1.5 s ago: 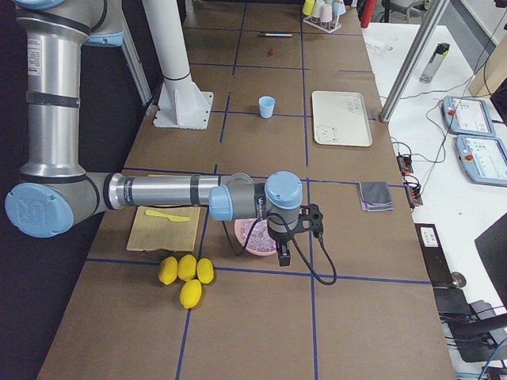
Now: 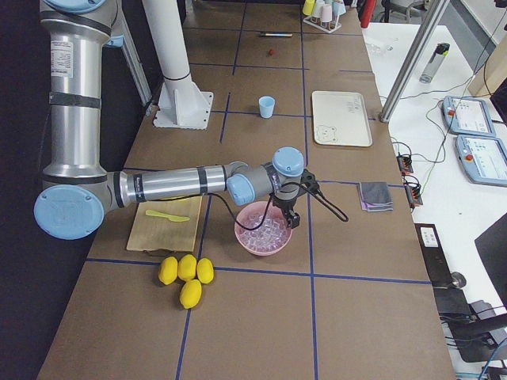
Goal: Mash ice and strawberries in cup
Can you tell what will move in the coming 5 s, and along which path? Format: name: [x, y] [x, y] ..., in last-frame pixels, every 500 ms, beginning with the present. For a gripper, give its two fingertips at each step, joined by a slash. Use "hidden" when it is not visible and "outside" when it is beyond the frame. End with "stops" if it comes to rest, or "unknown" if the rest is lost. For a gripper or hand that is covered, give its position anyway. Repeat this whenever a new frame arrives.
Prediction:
clear ice cube: [276, 229] [276, 229] [276, 229] [276, 229] [278, 219] [284, 196] [291, 172] [291, 147] [282, 120] [272, 92] [269, 92]
robot's right gripper: [274, 206]/[287, 225] [269, 212]/[281, 229] [266, 214]/[276, 228] [263, 218]/[272, 230] [265, 220]/[270, 226] [271, 214]/[275, 220] [288, 178]/[290, 185] [288, 131]/[289, 137] [274, 98]/[274, 102] [270, 88]/[269, 92] [266, 94]/[265, 97]

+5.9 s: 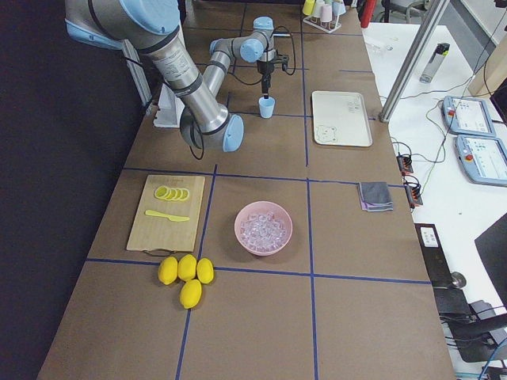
robot's right gripper: [268, 89]/[266, 99] [284, 95]/[283, 108] [291, 124]/[296, 141] [282, 168]/[290, 188] [271, 191]/[274, 213] [277, 207]/[271, 228] [274, 215]/[266, 232] [265, 221]/[257, 236] [264, 225]/[258, 236] [264, 227]/[260, 236] [266, 225]/[264, 232]

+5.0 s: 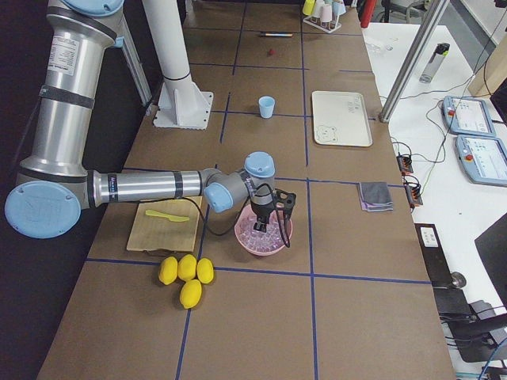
clear ice cube: [260, 230] [278, 202] [295, 174] [294, 152] [293, 130] [294, 121] [296, 122] [291, 115] [281, 104] [275, 99] [270, 96]
robot's right gripper: [266, 225]/[263, 232] [277, 212]/[277, 219] [292, 163]/[294, 169] [286, 127]/[288, 132] [290, 113]/[292, 118] [288, 119]/[290, 124] [294, 116]/[296, 121] [288, 121]/[290, 125] [275, 99]/[277, 103] [270, 88]/[271, 92] [267, 92]/[267, 96]

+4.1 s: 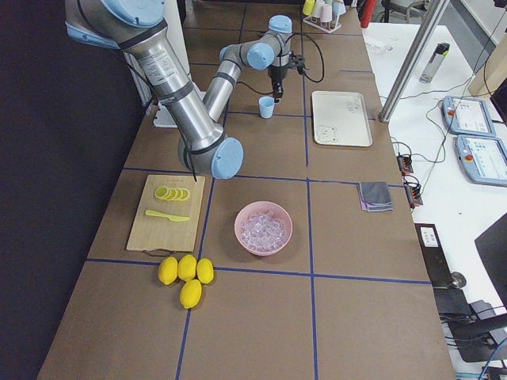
clear ice cube: [278, 101] [273, 98] [269, 96] hidden hidden hidden hidden hidden hidden hidden hidden
robot's right gripper: [273, 94]/[274, 98] [269, 89]/[269, 92] [267, 93]/[267, 97] [266, 90]/[266, 99] [280, 77]/[280, 89] [286, 90]/[287, 103] [294, 126]/[298, 141] [283, 172]/[291, 191] [268, 205]/[276, 226] [262, 216]/[270, 235] [258, 216]/[266, 234]

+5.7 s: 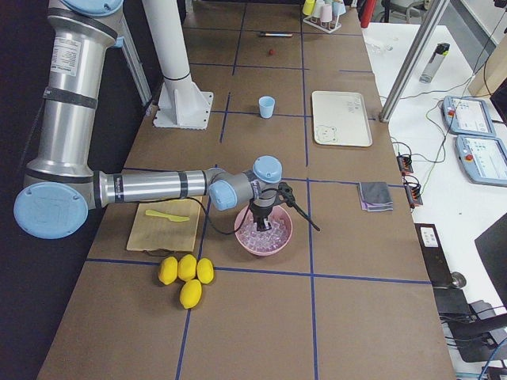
clear ice cube: [264, 230] [265, 223] [268, 215] [288, 179] [304, 145] [293, 125] [284, 112] [279, 107] [273, 103] [268, 101] [265, 98]
robot's right gripper: [256, 221]/[260, 231] [255, 223]/[257, 229] [275, 195]/[277, 201] [306, 155]/[309, 160] [295, 141]/[297, 145] [284, 120]/[286, 124] [288, 107]/[289, 112] [278, 107]/[279, 111] [274, 93]/[274, 97] [271, 97]/[271, 101] [263, 95]/[264, 98]

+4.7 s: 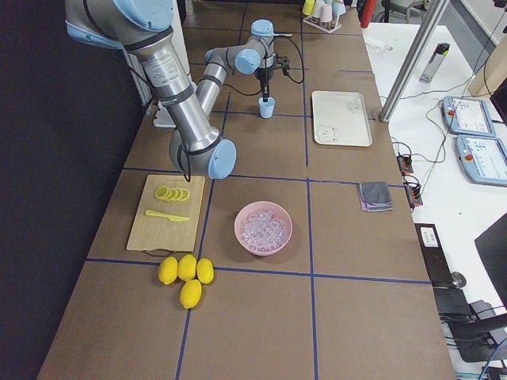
robot's left gripper: outside/[269, 3] outside/[269, 3] outside/[268, 3] outside/[268, 3] outside/[269, 3] outside/[269, 3] outside/[270, 2] outside/[272, 1] outside outside/[287, 4] [284, 22]/[282, 28]
robot's right gripper: [266, 98]/[266, 102] [264, 93]/[265, 96] [266, 92]/[266, 96] [267, 96]/[267, 99] [265, 92]/[266, 102] [277, 90]/[278, 102] [303, 109]/[307, 124] [306, 167]/[317, 187] [278, 224]/[285, 250] [268, 238]/[273, 266] [269, 238]/[274, 265]

